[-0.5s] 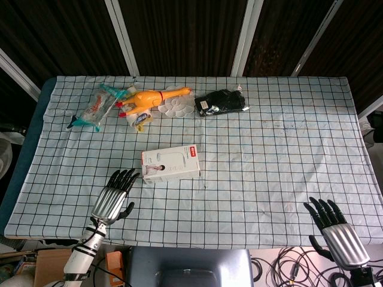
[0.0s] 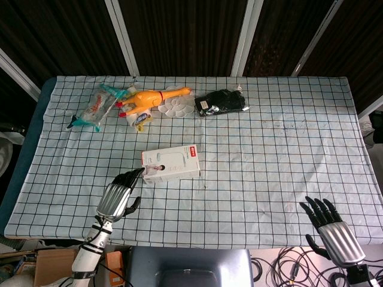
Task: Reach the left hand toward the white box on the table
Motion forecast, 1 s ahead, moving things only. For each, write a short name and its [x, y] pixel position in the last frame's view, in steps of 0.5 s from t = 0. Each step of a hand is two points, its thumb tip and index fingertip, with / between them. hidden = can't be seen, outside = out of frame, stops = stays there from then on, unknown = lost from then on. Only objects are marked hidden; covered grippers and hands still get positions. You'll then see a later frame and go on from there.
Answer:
left robot hand: [139, 197]/[144, 168] [148, 196]/[157, 175] [150, 196]/[159, 173]

